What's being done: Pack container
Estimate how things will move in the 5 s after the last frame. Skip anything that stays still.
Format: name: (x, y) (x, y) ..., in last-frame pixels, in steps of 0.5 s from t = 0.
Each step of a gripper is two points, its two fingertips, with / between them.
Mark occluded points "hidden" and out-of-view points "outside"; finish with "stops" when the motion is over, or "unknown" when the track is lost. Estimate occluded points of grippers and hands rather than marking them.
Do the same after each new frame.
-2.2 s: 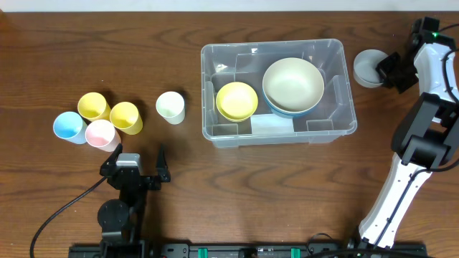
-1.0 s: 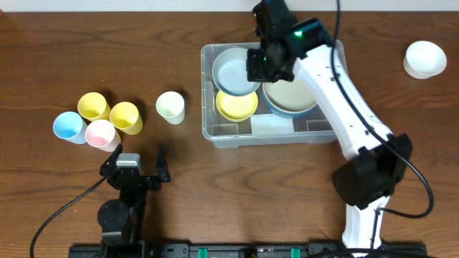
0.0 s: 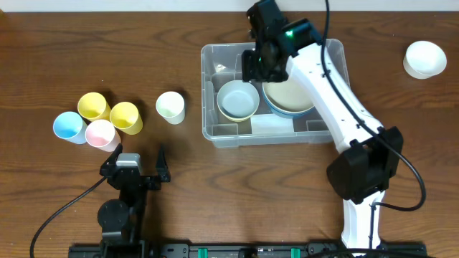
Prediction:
small white bowl: (425, 59) (425, 59) (425, 59) (425, 59) (423, 63) (420, 67) (412, 68) (359, 49) (306, 30) (243, 73) (234, 104)
robot's right gripper: (245, 71)/(271, 72) (420, 15)/(448, 46) (455, 74)/outside (442, 72)/(452, 103) (430, 60)/(441, 90) (419, 73)/(430, 101) (423, 92)/(423, 94) (433, 64)/(433, 64) (326, 24)/(326, 24) (250, 82)/(251, 82) (245, 85)/(249, 85)

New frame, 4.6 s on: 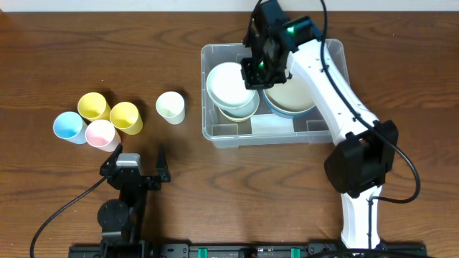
small white bowl: (230, 85) (235, 108) (231, 115) (231, 115) (231, 115) (231, 115) (231, 115) (231, 115) (232, 113) (232, 98) (233, 84)
robot's right gripper: (247, 86)/(248, 86) (244, 84)/(249, 84) (244, 88)/(248, 88) (243, 91)/(256, 88) (242, 88)/(262, 78) (239, 104)/(259, 89) (238, 112)/(256, 95) (242, 107)/(250, 99) (246, 102)/(246, 102) (245, 80)/(245, 80) (250, 72)/(250, 72)

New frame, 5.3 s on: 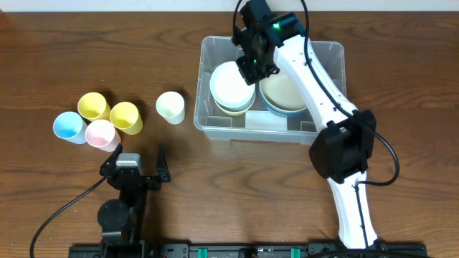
robot's left gripper: (122, 145)/(160, 145) (122, 145)/(160, 145) (122, 145)/(160, 145) (122, 145)/(160, 145) (122, 145)/(160, 145) (123, 145)/(160, 144) (117, 144)/(156, 142) (125, 129)/(159, 118) (130, 125)/(163, 117) (121, 110)/(156, 102) (150, 103)/(184, 104)
robot's right gripper: (250, 77)/(250, 77) (237, 85)/(263, 73) (246, 61)/(281, 54) (356, 57)/(392, 75) (357, 85)/(390, 104) (354, 84)/(386, 103) stops

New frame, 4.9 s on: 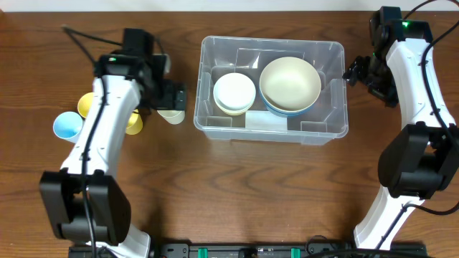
pale green cup: (171, 108) (171, 108) (171, 108) (171, 108) (171, 108) (171, 108) (171, 108) (171, 106) (168, 89) (183, 73) (220, 91)
robot's left gripper: (149, 103)/(183, 103) (146, 102)/(181, 102) (140, 95)/(174, 94) (140, 102)/(172, 101) (140, 101)/(173, 100) (144, 102)/(173, 101) (152, 102)/(164, 101) (158, 102)/(159, 102) (155, 90)/(156, 90) (158, 63)/(159, 63) (210, 92)/(211, 92)

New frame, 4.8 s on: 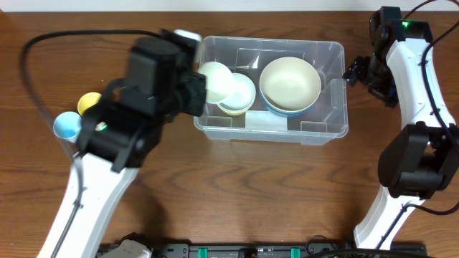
pale green cup: (214, 82) (227, 103) (233, 113) (233, 116) (230, 120) (225, 119) stops
yellow cup: hidden (126, 118) (126, 118) (126, 118) (126, 118) (126, 118) (126, 118) (126, 118) (127, 118) (127, 118) (135, 118)
robot's left gripper: (199, 78)/(199, 78) (215, 100)/(216, 100) (219, 108)/(220, 109) (218, 113)/(218, 113) (214, 115)/(217, 116) (196, 94)/(229, 99) (124, 95)/(170, 90) (117, 107)/(155, 97) (129, 118)/(163, 108) (134, 117)/(166, 106) (146, 114)/(164, 109)

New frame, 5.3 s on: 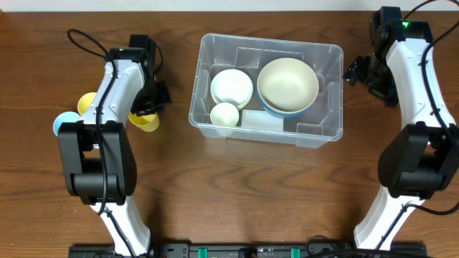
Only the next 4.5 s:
yellow cup: (143, 116) (144, 107) hidden hidden (207, 102) (208, 103) (212, 105) (218, 110) (223, 115) (224, 115)
robot's left gripper: (156, 112)/(156, 112) (157, 100)/(157, 99) (194, 85)/(195, 85) (219, 99)/(220, 99) (221, 105)/(222, 105) (221, 107)/(221, 107) (225, 109)/(226, 109) (224, 109)/(230, 111) (211, 105)/(232, 112) (96, 106)/(126, 93)

